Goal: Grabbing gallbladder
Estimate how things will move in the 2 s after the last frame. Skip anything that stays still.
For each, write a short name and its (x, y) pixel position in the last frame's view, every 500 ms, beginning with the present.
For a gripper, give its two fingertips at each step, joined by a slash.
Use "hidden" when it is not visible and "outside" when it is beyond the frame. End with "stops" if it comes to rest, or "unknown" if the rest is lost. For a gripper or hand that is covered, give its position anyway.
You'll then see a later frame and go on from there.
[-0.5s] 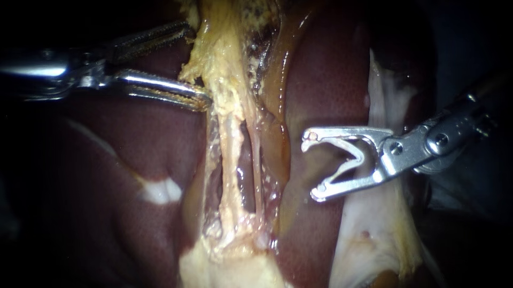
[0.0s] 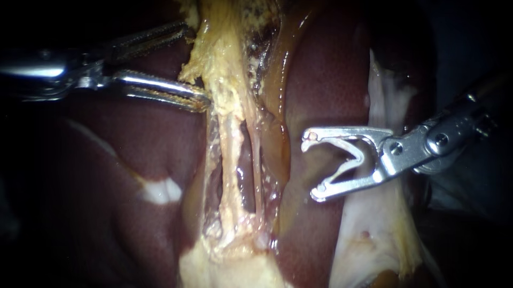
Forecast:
left gripper (fenestrated grasping forceps): (190, 26)/(208, 103) (174, 39)/(200, 108) (203, 49)/(224, 114) (209, 43)/(232, 98) (209, 33)/(230, 80)

